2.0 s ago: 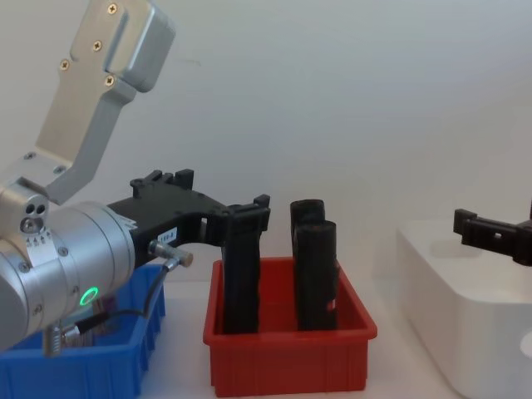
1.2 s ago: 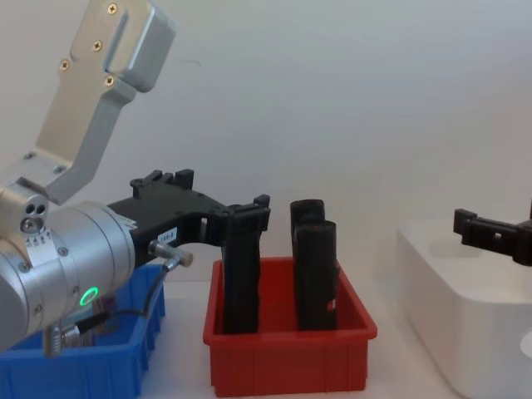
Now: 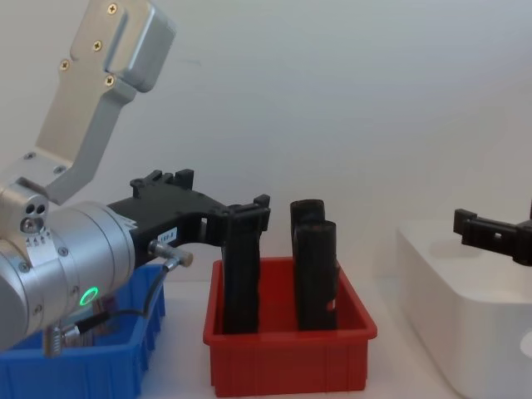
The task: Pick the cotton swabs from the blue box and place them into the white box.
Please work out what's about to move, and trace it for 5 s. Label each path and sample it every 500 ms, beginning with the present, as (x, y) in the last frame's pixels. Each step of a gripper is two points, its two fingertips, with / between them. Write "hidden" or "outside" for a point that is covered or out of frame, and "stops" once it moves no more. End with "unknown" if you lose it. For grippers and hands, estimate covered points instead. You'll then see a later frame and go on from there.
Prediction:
cotton swab jar with light blue lid: (72, 337) (72, 337) (72, 337) (72, 337) (72, 337) (72, 337) (72, 337) (72, 337) (70, 336) (65, 333) (73, 311)
left gripper: (186, 180)/(263, 206) (186, 180)/(263, 206) (170, 183)/(243, 208) (130, 209)/(199, 228) (88, 238)/(154, 252) (54, 263)/(119, 272) (37, 279)/(101, 287) (33, 289)/(97, 298) (39, 300)/(95, 306) (56, 304)/(88, 308) (65, 282)/(96, 286)

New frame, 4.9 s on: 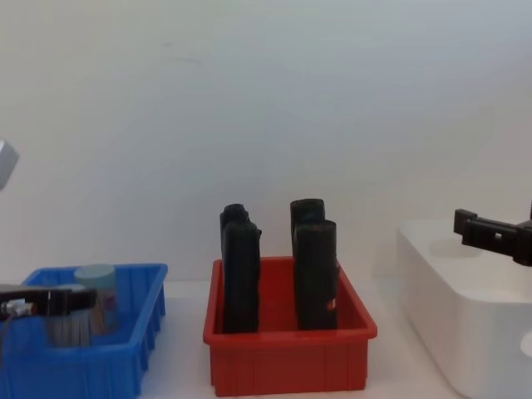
cotton swab jar with light blue lid: (68, 323) (91, 265) (120, 225) (149, 210) (166, 202) (171, 200) stops
left gripper: (61, 294)/(91, 298) (84, 233)/(115, 238) (114, 190)/(145, 195) (145, 173)/(176, 177) (163, 164)/(192, 167) (168, 162)/(197, 165) stops
right gripper: (461, 221)/(530, 209) (461, 221)/(530, 209) (461, 221)/(530, 209) (461, 221)/(530, 209) (457, 222)/(530, 209) (418, 222)/(491, 207) (341, 221)/(409, 203) (305, 224)/(372, 204) (293, 223)/(361, 204) (282, 221)/(350, 202) (245, 230)/(314, 208)

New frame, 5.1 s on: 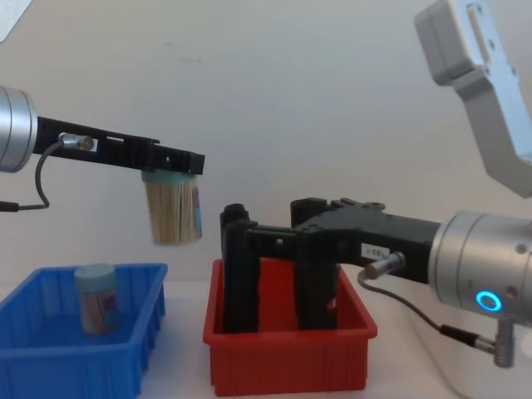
cotton swab jar with light blue lid: (172, 199) (172, 199) (172, 199) (172, 199) (172, 199) (172, 199) (172, 199) (171, 200) (169, 200) (173, 200) (200, 199)
right gripper: (236, 233)/(306, 209) (219, 230)/(287, 208) (194, 229)/(262, 207) (170, 234)/(238, 212) (160, 239)/(229, 217) (156, 230)/(224, 209) (151, 228)/(211, 211) (149, 228)/(201, 213) (146, 228)/(194, 215) (149, 228)/(194, 216) (177, 227)/(222, 216)

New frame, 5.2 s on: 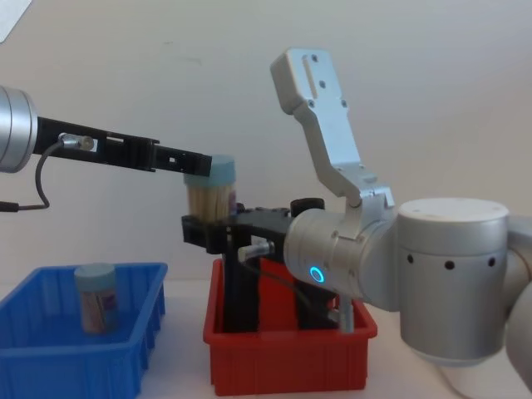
cotton swab jar with light blue lid: (211, 199) (246, 182) (332, 167) (418, 152) (480, 166) (503, 202) (502, 266) (495, 327) stops
right gripper: (189, 227)/(234, 215) (223, 211)/(270, 200) (306, 196)/(357, 186) (389, 181)/(443, 172) (452, 194)/(505, 186) (478, 226)/(528, 221) (475, 253)/(530, 248) (467, 264)/(530, 259) (470, 243)/(530, 238) (476, 210)/(530, 206) (477, 206)/(530, 201)

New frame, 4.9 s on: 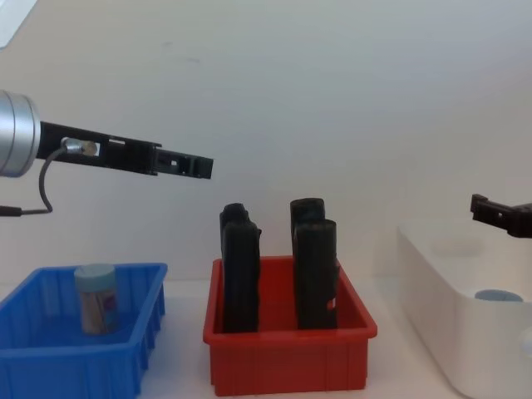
left gripper: (160, 163)/(208, 168) (167, 173)/(226, 189) (176, 180)/(247, 205) (185, 180)/(262, 206) stops
right gripper: (478, 204)/(530, 200) (474, 212)/(530, 205) (468, 219)/(530, 209) (462, 221)/(530, 209) (461, 221)/(530, 209) (458, 222)/(528, 210) (430, 228)/(497, 213) (402, 234)/(467, 216) (368, 239)/(429, 219) (341, 245)/(398, 225) (318, 251)/(373, 231)

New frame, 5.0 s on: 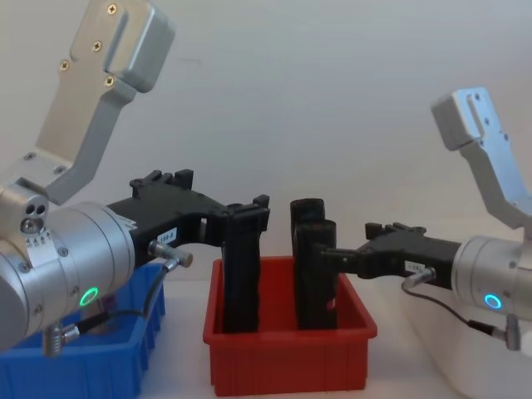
black roll of garbage bags: (317, 291) (317, 291) (317, 291) (318, 266) (320, 242) (333, 212) (395, 162) (448, 145) (463, 178) (476, 204) (489, 209)
right gripper: (317, 252)/(372, 232) (304, 256)/(357, 236) (293, 257)/(342, 237) (296, 229)/(343, 213) (300, 201)/(344, 189) (315, 169)/(358, 160) (377, 118)/(424, 110) (428, 99)/(478, 91) (442, 132)/(493, 125) (448, 163)/(504, 154) (450, 175)/(515, 164)

